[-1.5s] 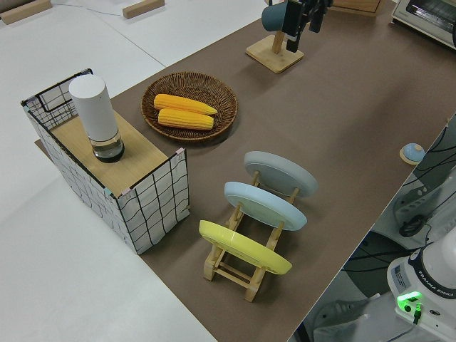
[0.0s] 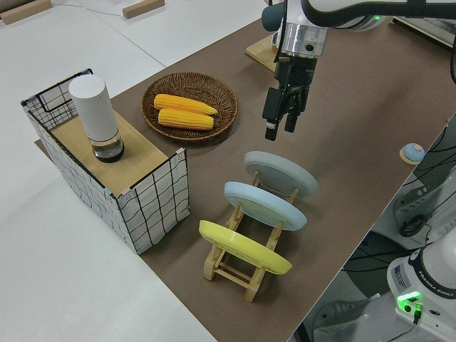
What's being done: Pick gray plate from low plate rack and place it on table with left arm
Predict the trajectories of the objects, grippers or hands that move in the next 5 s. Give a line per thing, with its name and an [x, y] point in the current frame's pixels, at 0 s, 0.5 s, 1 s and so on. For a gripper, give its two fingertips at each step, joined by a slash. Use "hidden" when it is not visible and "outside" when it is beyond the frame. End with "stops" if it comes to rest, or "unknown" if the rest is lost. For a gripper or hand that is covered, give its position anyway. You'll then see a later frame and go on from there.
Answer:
gray plate: [281, 175] [283, 172] [287, 163] [296, 145] [304, 126] [325, 107] [336, 106] [329, 121] [322, 137] [319, 143] [319, 143]
black robot gripper: [270, 138]/[289, 130] [275, 156]/[285, 150] [282, 159]/[287, 154] [291, 140]/[296, 136] [300, 122]/[305, 117] [321, 105]/[324, 101] [329, 104]/[333, 97] [322, 115]/[329, 103] [314, 126]/[325, 108] [298, 110]/[312, 90] [281, 86]/[299, 65]

